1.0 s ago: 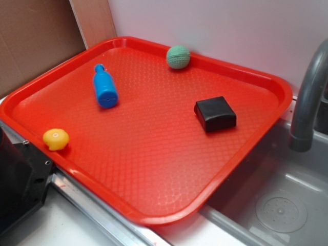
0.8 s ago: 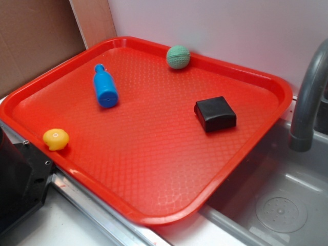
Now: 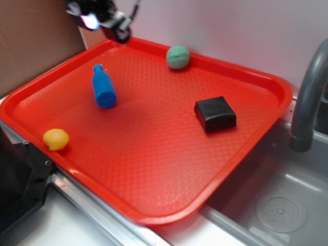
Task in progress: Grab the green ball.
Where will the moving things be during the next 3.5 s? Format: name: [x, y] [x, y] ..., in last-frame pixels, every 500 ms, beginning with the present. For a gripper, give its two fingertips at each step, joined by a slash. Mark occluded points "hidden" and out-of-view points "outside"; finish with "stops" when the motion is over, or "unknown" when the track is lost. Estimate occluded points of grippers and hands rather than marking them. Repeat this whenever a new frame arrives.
green ball: [178, 57] [178, 57] [178, 57] [178, 57] [179, 58] [160, 51] [98, 10] [66, 1]
robot's right gripper: [96, 28]/[121, 37] [116, 27]/[139, 36] [127, 36]/[149, 47] [154, 53]/[177, 66] [173, 58]/[193, 69] [169, 55]/[182, 62] [111, 20]/[122, 23] [69, 3]/[80, 5]

